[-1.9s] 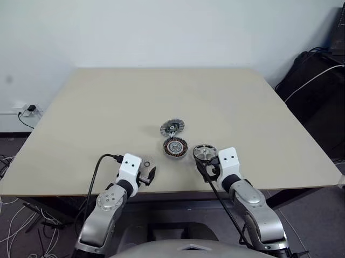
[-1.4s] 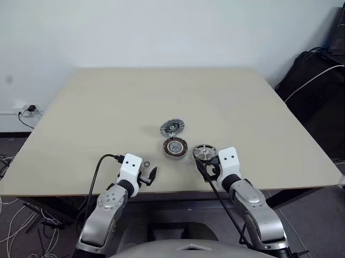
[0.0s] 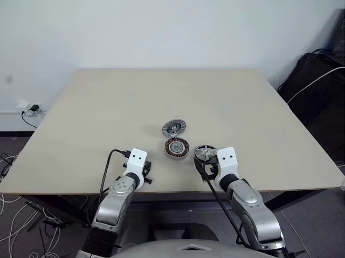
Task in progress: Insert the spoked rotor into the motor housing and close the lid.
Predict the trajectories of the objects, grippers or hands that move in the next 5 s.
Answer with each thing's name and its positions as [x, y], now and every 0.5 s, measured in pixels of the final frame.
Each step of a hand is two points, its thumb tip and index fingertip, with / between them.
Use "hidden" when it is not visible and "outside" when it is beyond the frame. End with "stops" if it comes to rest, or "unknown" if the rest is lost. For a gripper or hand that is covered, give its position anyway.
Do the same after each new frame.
left robot hand: [148, 172]/[148, 164] [153, 168]/[154, 160] [169, 154]/[170, 146] [175, 153]/[176, 146] [176, 154]/[179, 145] [169, 168]/[168, 146] [161, 181]/[159, 153] [159, 187]/[157, 157] stops
right robot hand: [204, 175]/[196, 159] [204, 173]/[195, 158] [203, 173]/[193, 157] [204, 174]/[195, 159] [204, 174]/[196, 159] [203, 172]/[194, 155] [187, 158]/[183, 145] [176, 150]/[174, 140] stops

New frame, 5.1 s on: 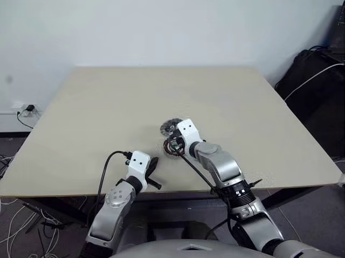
spoked rotor: hidden [207, 153] hidden [207, 153] [207, 153] [207, 153] [207, 153] [207, 153] [203, 149] [202, 142] [181, 138]
right robot hand: [175, 149]/[171, 140] [174, 154]/[171, 144] [177, 150]/[174, 140] [179, 148]/[178, 138] [188, 139]/[192, 127] [219, 162]/[211, 145] [224, 160]/[219, 147] [213, 157]/[207, 148] [212, 153]/[207, 146] [211, 147]/[206, 140] [190, 143]/[185, 136]

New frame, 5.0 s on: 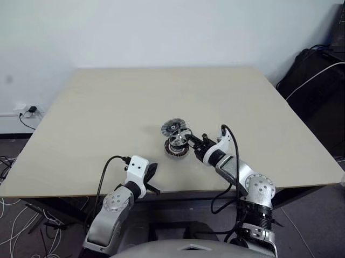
spoked rotor: [181, 138] [172, 141] [173, 141] [175, 140] [176, 144] [177, 146] stops
right robot hand: [190, 143]/[185, 136] [181, 145]/[176, 138] [182, 145]/[177, 138] [183, 145]/[178, 138] [190, 145]/[184, 137] [200, 148]/[192, 139] [179, 150]/[176, 141] [177, 150]/[172, 141] [179, 153]/[175, 143] [182, 156]/[179, 145] [185, 160]/[181, 148]

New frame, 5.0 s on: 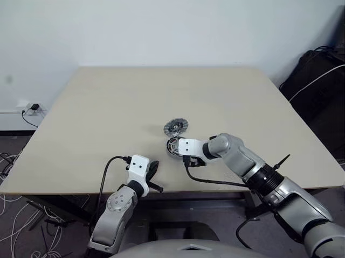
spoked rotor: [178, 146] [178, 146] [181, 146] [191, 152] [188, 160] [188, 160] [188, 160] [188, 160] [190, 156] [190, 154] [188, 154]
motor housing with copper coils: [178, 148] [178, 148] [181, 147] [189, 154] [187, 162] [187, 162] [187, 162] [188, 161] [190, 158] [189, 155] [187, 156]
round grey lid: [176, 127] [176, 127] [184, 130] [202, 135] [197, 144] [197, 143] [198, 143] [200, 143] [206, 144] [209, 143] [206, 145]
right robot hand: [185, 160]/[181, 148] [187, 160]/[181, 147] [196, 166]/[182, 147] [201, 177]/[190, 157] [192, 173]/[186, 157] [193, 170]/[187, 157] [197, 176]/[187, 160] [199, 179]/[187, 162] [194, 177]/[186, 160] [184, 164]/[181, 148] [176, 157]/[169, 143]

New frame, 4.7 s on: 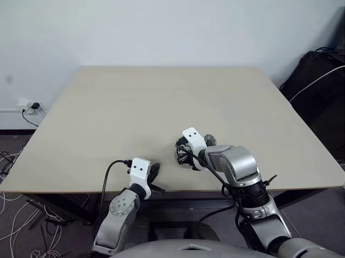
round grey lid: [208, 144] [205, 146] [203, 147] [203, 147] [201, 147] [196, 148] [186, 150] [185, 153] stops
right robot hand: [180, 160]/[177, 144] [173, 155]/[163, 143] [172, 141]/[162, 131] [199, 127]/[204, 115] [216, 161]/[217, 144] [199, 164]/[195, 146] [183, 167]/[178, 152] [177, 173]/[172, 159] [178, 165]/[182, 151] [179, 156]/[192, 143] [177, 155]/[191, 143]

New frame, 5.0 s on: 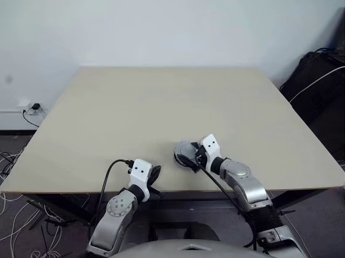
left robot hand: [163, 196]/[161, 166] [163, 196]/[160, 166] [163, 196]/[160, 166] [163, 196]/[160, 166] [163, 196]/[160, 166] [163, 196]/[160, 166] [163, 188]/[161, 159] [164, 173]/[167, 147] [169, 167]/[176, 147] [173, 166]/[179, 149] [174, 168]/[181, 151]

